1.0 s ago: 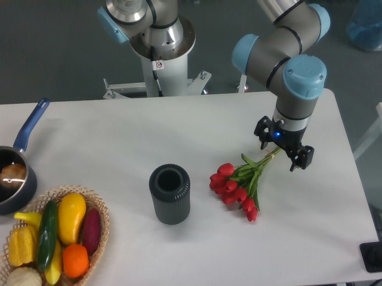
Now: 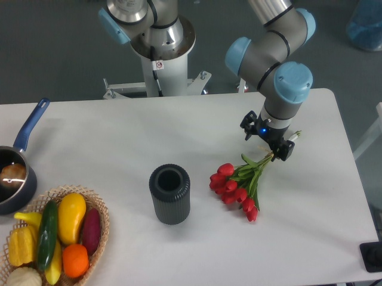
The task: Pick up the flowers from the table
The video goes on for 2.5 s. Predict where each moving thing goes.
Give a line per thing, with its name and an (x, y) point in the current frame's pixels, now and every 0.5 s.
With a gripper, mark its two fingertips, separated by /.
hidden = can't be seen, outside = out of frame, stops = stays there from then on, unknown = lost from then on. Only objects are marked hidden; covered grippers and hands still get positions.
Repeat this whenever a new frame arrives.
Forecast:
red tulip bouquet: (244, 181) (244, 181) (243, 180) (242, 179) (258, 180) (281, 182)
gripper: (274, 156)/(250, 137) (268, 167)/(245, 147) (263, 173)/(244, 158) (251, 169)/(250, 168) (269, 168)/(269, 168) (294, 169)/(294, 169)

